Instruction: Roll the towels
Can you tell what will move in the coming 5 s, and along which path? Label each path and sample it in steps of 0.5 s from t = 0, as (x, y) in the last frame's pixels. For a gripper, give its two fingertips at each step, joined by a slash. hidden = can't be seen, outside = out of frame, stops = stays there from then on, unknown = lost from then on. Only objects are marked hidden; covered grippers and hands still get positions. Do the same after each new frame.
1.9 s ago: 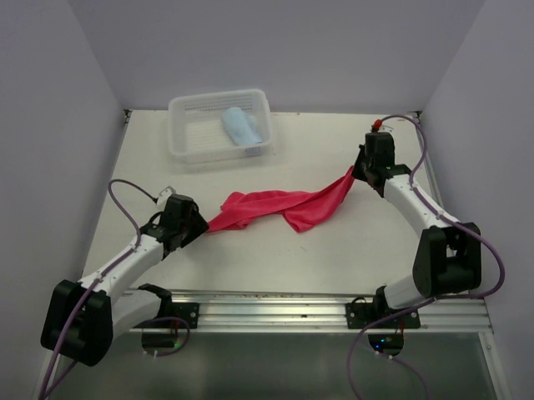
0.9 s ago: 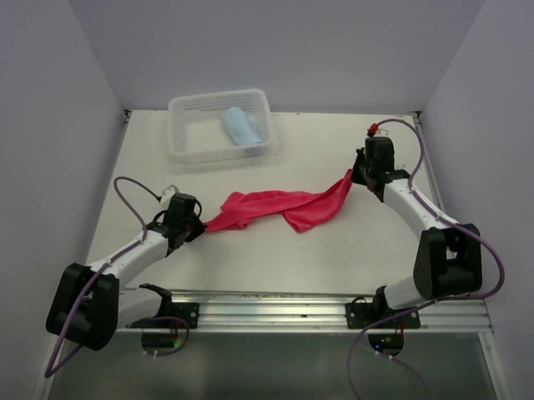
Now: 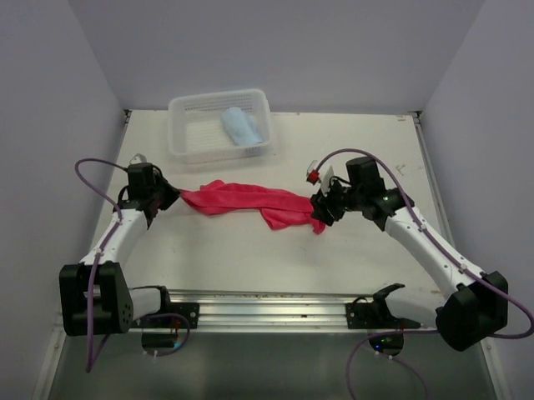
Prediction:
red towel: (255, 204) (257, 204) (257, 204) (257, 204) (257, 204) (257, 204) (254, 198) (256, 176) (258, 169) (249, 200) (258, 198)
robot's left gripper: (180, 193)/(180, 193) (186, 197)/(186, 197) (189, 197)/(189, 197) (189, 197)/(189, 197) (190, 197)/(190, 197) (190, 197)/(190, 197) (180, 171)/(180, 171) (160, 146)/(160, 146) (154, 137)/(154, 137) (168, 182)/(168, 182) (162, 168)/(162, 168)
robot's right gripper: (312, 214)/(319, 203) (333, 203)/(343, 207) (334, 216)/(337, 226) (321, 226)/(323, 235) (316, 224)/(318, 234) (316, 231)/(316, 231) (324, 188)/(324, 188) (357, 163)/(357, 163) (370, 144)/(370, 144) (338, 186)/(338, 186) (347, 166)/(347, 166)

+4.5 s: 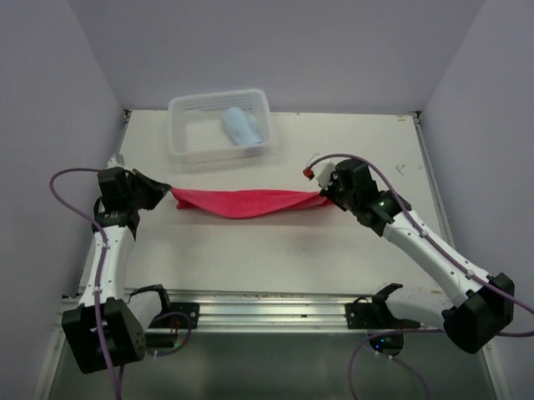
red towel: (249, 202) (258, 197) (264, 186) (258, 215) (264, 214) (266, 212) (268, 214) (269, 221) stops
robot's left gripper: (169, 186)/(169, 186) (160, 165)/(160, 165) (138, 153)/(138, 153) (131, 177)/(131, 177) (155, 189)/(155, 189) (161, 175)/(161, 175) (163, 184)/(163, 184) (166, 199)/(166, 199) (170, 215)/(170, 215) (171, 218)/(171, 218) (169, 221)/(175, 214)
robot's right gripper: (339, 189)/(339, 189) (347, 164)/(347, 164) (385, 151)/(385, 151) (385, 182)/(385, 182) (357, 175)/(357, 175) (353, 168)/(353, 168) (361, 176)/(361, 176) (365, 195)/(365, 195) (362, 208)/(362, 208) (362, 217)/(363, 217) (355, 226)/(368, 213)

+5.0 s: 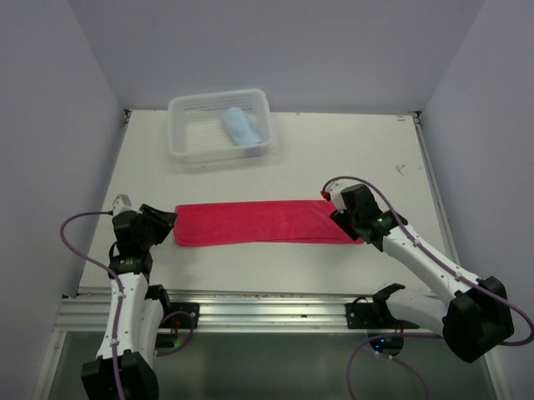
red towel: (270, 222) (270, 222) (270, 222) (270, 222) (273, 221) (290, 220) (318, 217) (303, 218) (289, 218) (278, 220) (275, 221)
robot's left gripper: (169, 222)/(175, 214) (158, 195)/(168, 186) (161, 185)/(181, 177) (160, 184)/(182, 177) (162, 185)/(184, 178) (164, 186)/(185, 179) (166, 186)/(187, 179) stops
robot's right gripper: (355, 226)/(369, 213) (365, 203)/(388, 202) (357, 219)/(372, 228) (359, 220)/(366, 225) (363, 222)/(364, 222) (383, 210)/(383, 210) (406, 188)/(406, 188) (356, 181)/(356, 181) (292, 186)/(292, 186) (249, 207)/(249, 207) (246, 204)/(246, 204)

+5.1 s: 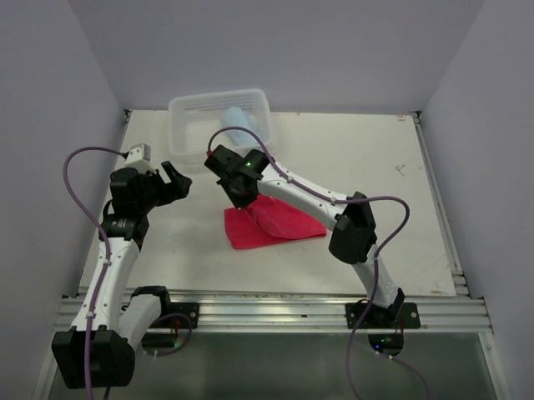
robot's left gripper: (168, 186)/(190, 180) (168, 186)/(190, 180) (169, 186)/(191, 180) (169, 185)/(191, 180) (179, 191)/(198, 185) (200, 210)/(218, 204) (204, 214)/(219, 209) (212, 213)/(222, 210) (219, 214)/(225, 212) (223, 212)/(223, 212) (220, 212)/(220, 212)
robot's right gripper: (244, 205)/(244, 205) (235, 206)/(235, 206) (223, 225)/(229, 221) (226, 229)/(233, 225) (296, 193)/(302, 193) (298, 195)/(305, 196) (303, 197)/(309, 197) (308, 196)/(308, 196) stops

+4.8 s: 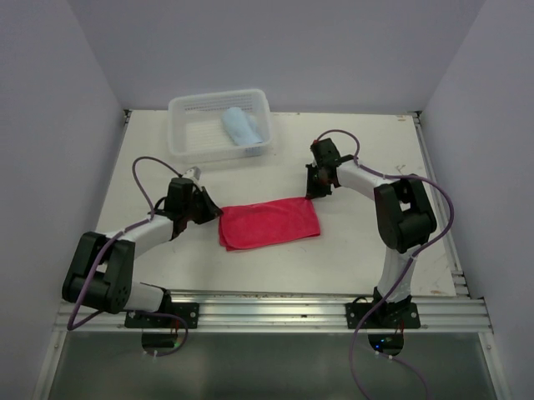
robot's left gripper: (222, 212)/(222, 212) (217, 213)/(217, 213) (213, 215)/(219, 213) (211, 221)/(220, 218) (217, 242)/(226, 239) (223, 248)/(232, 244) (230, 246)/(231, 245) (230, 244)/(230, 244) (228, 249)/(228, 249) (219, 241)/(230, 237) (226, 200)/(241, 196)
robot's right gripper: (309, 197)/(309, 197) (309, 197)/(310, 197) (309, 196)/(309, 197) (308, 196)/(308, 197) (308, 196)/(308, 196) (308, 196)/(308, 196) (308, 196)/(308, 196) (308, 196)/(308, 196) (308, 196)/(308, 196) (303, 195)/(311, 195) (310, 185)/(321, 186)

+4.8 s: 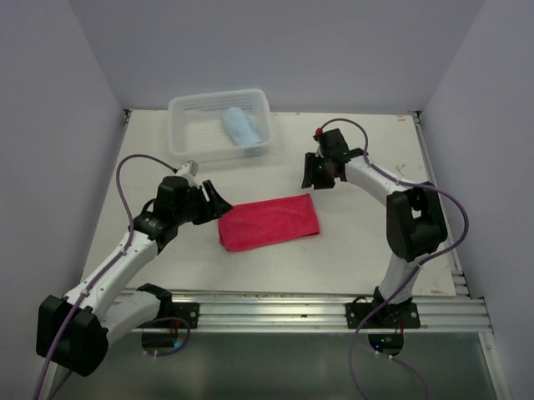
robot's left gripper: (217, 212)/(231, 207) (268, 159)/(284, 158) (302, 185)/(317, 188) (303, 186)/(318, 188) (307, 198)/(319, 199) (306, 201)/(316, 201) (306, 201)/(310, 201) (309, 201)/(309, 201) (314, 201)/(314, 201) (311, 196)/(311, 196) (306, 198)/(306, 198)
robot's right gripper: (304, 187)/(314, 187) (319, 210)/(331, 214) (314, 224)/(323, 228) (313, 228)/(314, 228) (313, 227)/(313, 228) (313, 228)/(313, 228) (314, 228)/(314, 228) (315, 228)/(315, 228) (319, 229)/(319, 229) (320, 224)/(321, 224) (315, 227)/(316, 226)

